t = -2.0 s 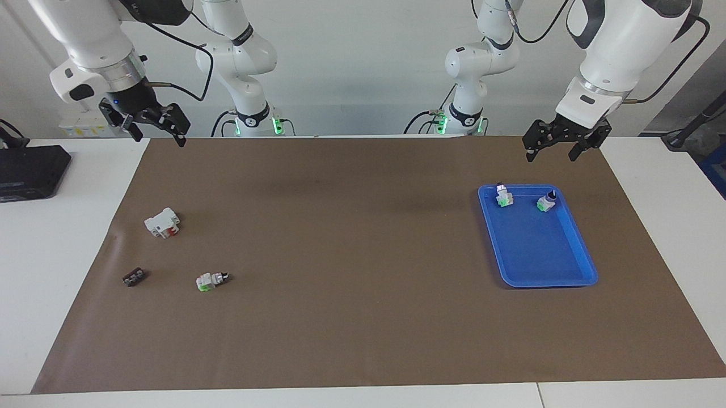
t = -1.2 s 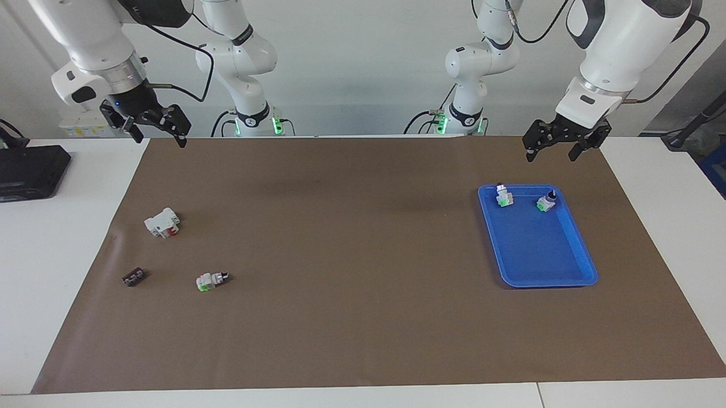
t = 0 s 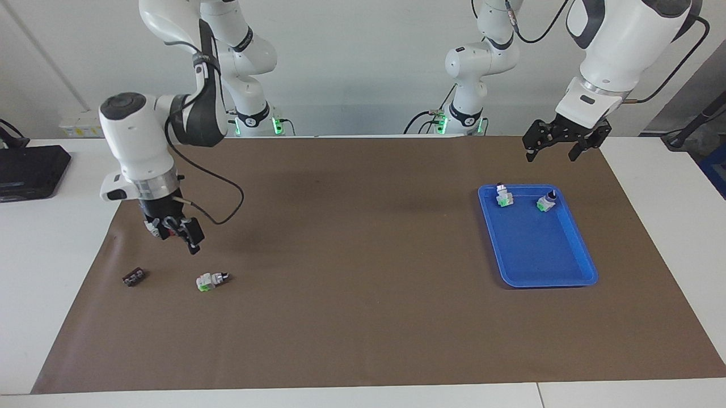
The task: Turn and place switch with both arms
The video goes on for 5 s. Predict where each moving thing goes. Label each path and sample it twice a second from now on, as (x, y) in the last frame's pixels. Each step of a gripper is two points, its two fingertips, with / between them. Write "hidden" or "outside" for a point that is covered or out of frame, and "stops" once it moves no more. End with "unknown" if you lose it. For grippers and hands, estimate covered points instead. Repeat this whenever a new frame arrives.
white and green rotary switch: (212, 280) (212, 280) (212, 280) (212, 280) (212, 280) (212, 280) (217, 276) (272, 248) (355, 203) (401, 175) (427, 165)
robot's right gripper: (170, 242)/(197, 256) (193, 266)/(208, 284) (197, 267)/(210, 287) (198, 270)/(210, 290) (201, 276)/(211, 292) (206, 277)/(215, 292) (209, 281)/(214, 287) (269, 252)/(273, 258) (360, 201)/(364, 209) (407, 167)/(410, 176) (431, 163)/(432, 171)

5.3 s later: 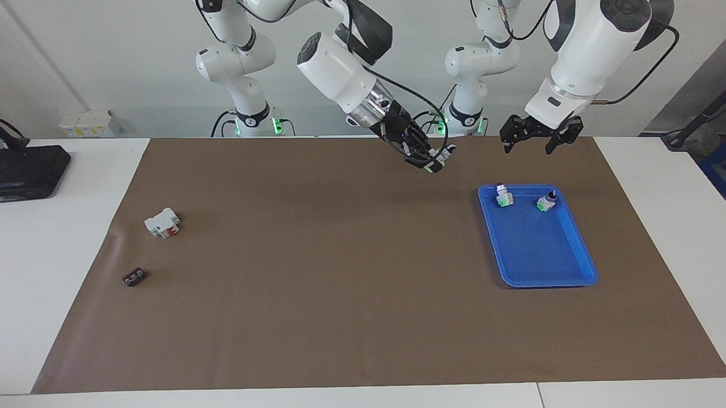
robot's left gripper: (508, 150)/(546, 151) (487, 147)/(515, 156) (480, 137)/(501, 153) (470, 136)/(486, 151) (463, 145)/(477, 159) (460, 146)/(473, 158) (456, 139)/(469, 152) (456, 135)/(469, 149) (450, 141)/(462, 154) stops

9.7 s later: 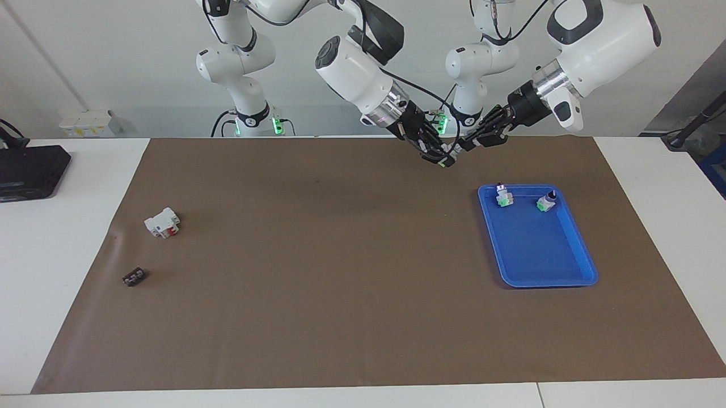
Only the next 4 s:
white and green rotary switch: (453, 154) (456, 154) (484, 169) (532, 182) (542, 200) (532, 220) (514, 227) stops
robot's left gripper: (465, 147)/(466, 145) (469, 147)/(469, 145) (494, 162)/(495, 160) (546, 177)/(547, 176) (551, 204)/(553, 203) (543, 211)/(556, 205) (531, 196)/(551, 192) (505, 165)/(528, 164) (518, 160)/(555, 160)
robot's right gripper: (448, 156)/(451, 164) (438, 148)/(444, 171) (400, 134)/(411, 155) (336, 140)/(352, 158) (253, 165)/(279, 178) (179, 177)/(214, 183) (172, 167)/(208, 173) (170, 165)/(206, 172) (163, 164)/(199, 170)

